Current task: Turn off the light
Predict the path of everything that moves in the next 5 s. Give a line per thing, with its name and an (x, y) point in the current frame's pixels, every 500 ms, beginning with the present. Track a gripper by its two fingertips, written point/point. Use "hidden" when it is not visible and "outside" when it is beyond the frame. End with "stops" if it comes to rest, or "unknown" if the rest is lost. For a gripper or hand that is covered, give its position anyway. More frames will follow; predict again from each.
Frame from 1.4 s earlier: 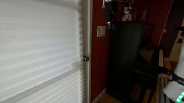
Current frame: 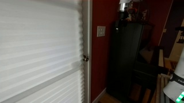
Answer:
gripper: (122, 31)/(117, 32) (121, 29)/(115, 29) (119, 31)/(114, 30) (116, 32)/(113, 31) (112, 31)/(112, 31) (111, 32)/(111, 32) (111, 33)/(111, 33) (108, 34)/(108, 34) (106, 33)/(106, 33) (105, 34)/(105, 34) (104, 34)/(104, 34)

